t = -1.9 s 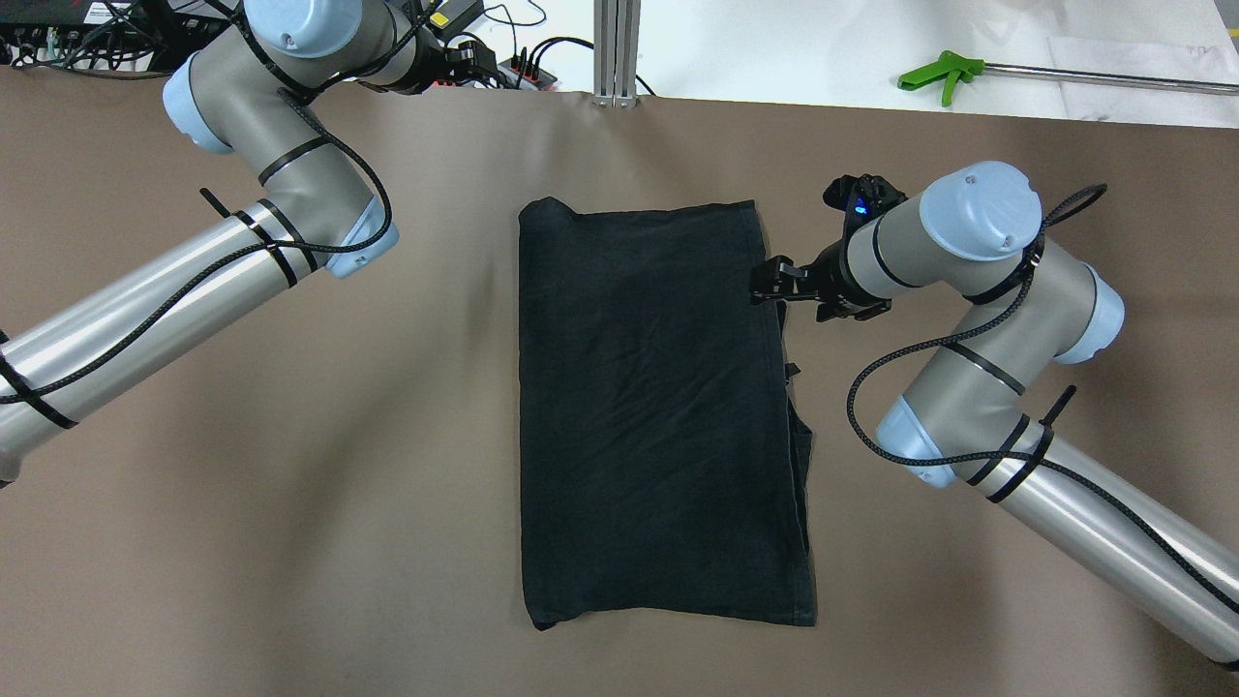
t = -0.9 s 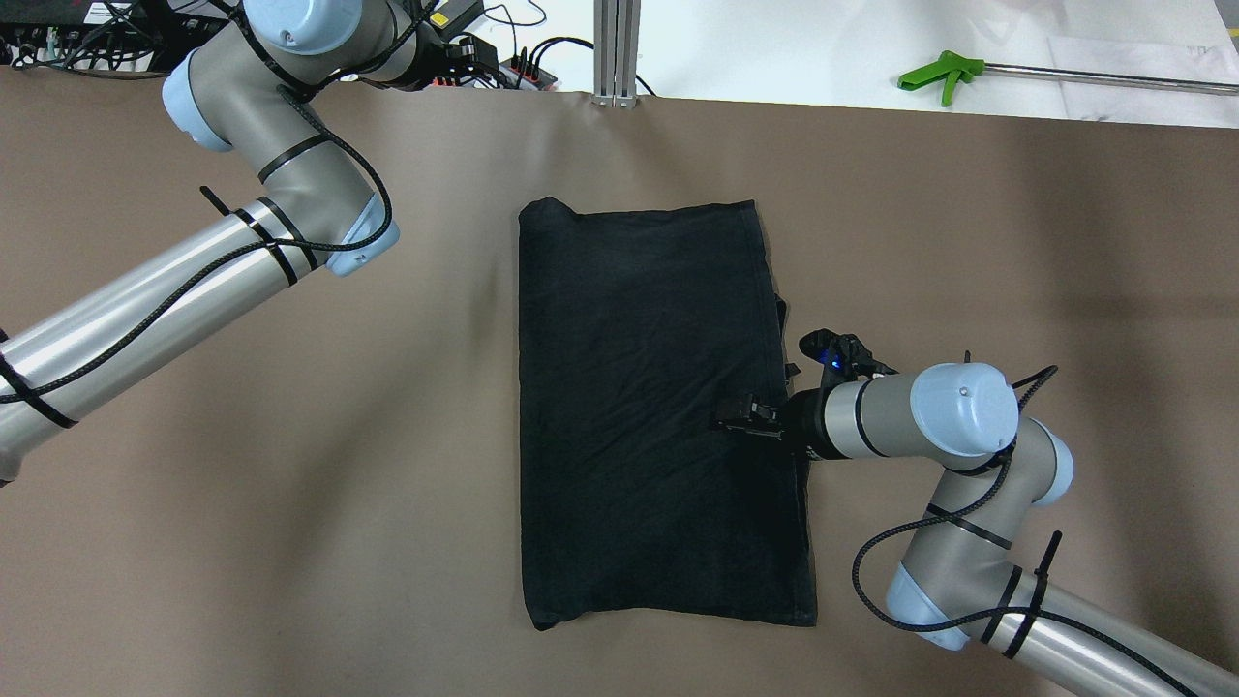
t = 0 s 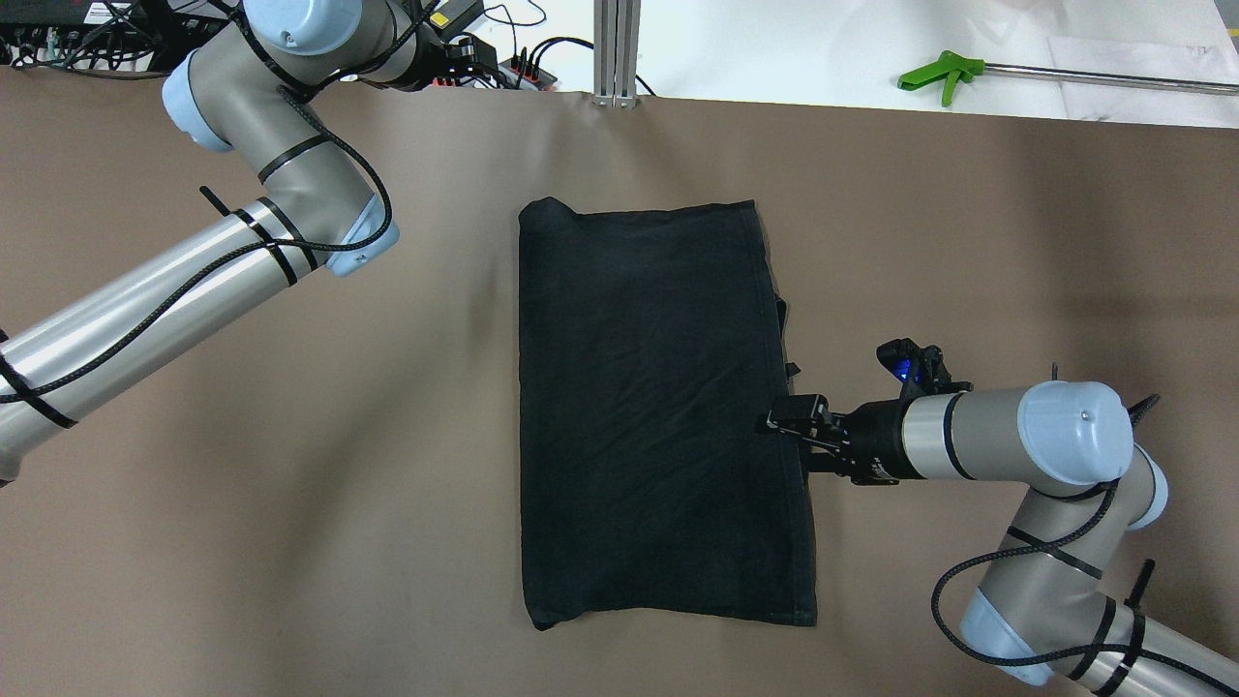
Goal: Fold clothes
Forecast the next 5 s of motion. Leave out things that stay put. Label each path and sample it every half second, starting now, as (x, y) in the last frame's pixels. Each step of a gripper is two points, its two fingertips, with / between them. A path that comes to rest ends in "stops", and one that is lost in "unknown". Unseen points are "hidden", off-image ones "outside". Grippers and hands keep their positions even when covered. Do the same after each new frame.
black garment: (660, 414) (660, 414) (660, 414) (651, 409) (638, 400) (632, 394) stops
robot's left gripper: (425, 82)/(488, 74) (423, 84)/(486, 76) (422, 84)/(484, 76) (423, 84)/(486, 75) (424, 85)/(486, 77) (432, 93)/(494, 83) (451, 188)/(504, 163) (452, 365)/(504, 341) (487, 500)/(541, 480) (469, 540)/(524, 522) (474, 578)/(530, 562)
robot's right gripper: (758, 425)/(806, 460) (748, 480)/(797, 515) (734, 520)/(784, 551) (716, 526)/(768, 556) (685, 511)/(712, 528) (686, 512)/(692, 516) (684, 499)/(690, 503) (687, 490)/(693, 493) (684, 484)/(690, 488) (689, 477)/(695, 481) (690, 472)/(696, 476)

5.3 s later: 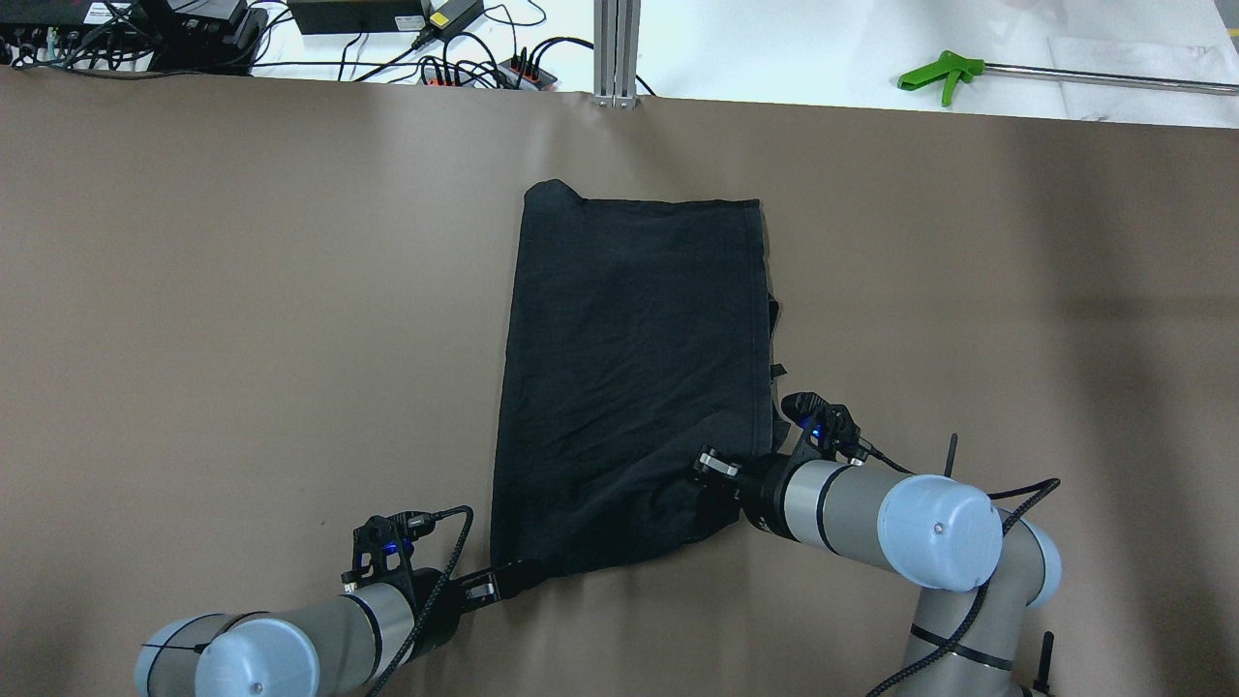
black garment: (635, 385) (636, 384) (639, 383) (661, 415) (680, 467) (688, 473) (693, 430) (697, 399) (698, 394) stops
robot's left gripper: (480, 583)/(536, 568) (486, 576)/(532, 563) (538, 571)/(544, 569) (536, 561)/(537, 561) (534, 576)/(535, 576) (548, 561)/(550, 561) (592, 406)/(594, 405) (593, 325)/(594, 325) (590, 319)/(591, 319) (579, 287)/(608, 272) (493, 204)/(549, 175)
robot's right gripper: (691, 472)/(697, 476) (692, 471)/(698, 474) (692, 470)/(697, 473) (716, 504)/(722, 508) (742, 595)/(749, 599) (744, 580)/(750, 585) (755, 442)/(761, 446) (762, 381)/(768, 386) (762, 362)/(768, 366) (750, 330)/(783, 353) (729, 326)/(784, 363)

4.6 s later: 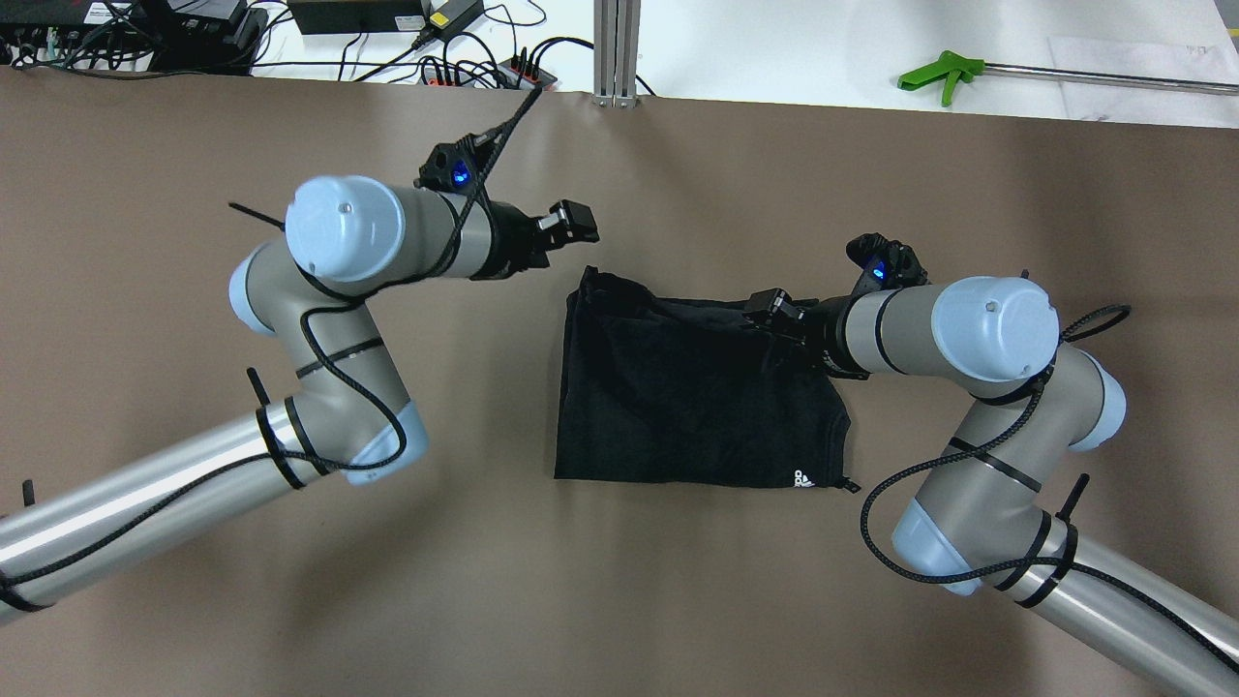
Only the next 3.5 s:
robot's left gripper: (557, 261)/(595, 240) (485, 197)/(541, 168) (478, 187)/(534, 158) (473, 181)/(530, 152) (473, 172)/(529, 143) (383, 76)/(442, 51) outside outside
robot's right gripper: (746, 323)/(789, 353) (719, 331)/(775, 369) (679, 365)/(738, 397) (711, 310)/(771, 326) (787, 226)/(848, 230) (952, 138)/(1023, 124) (1208, 119)/outside outside

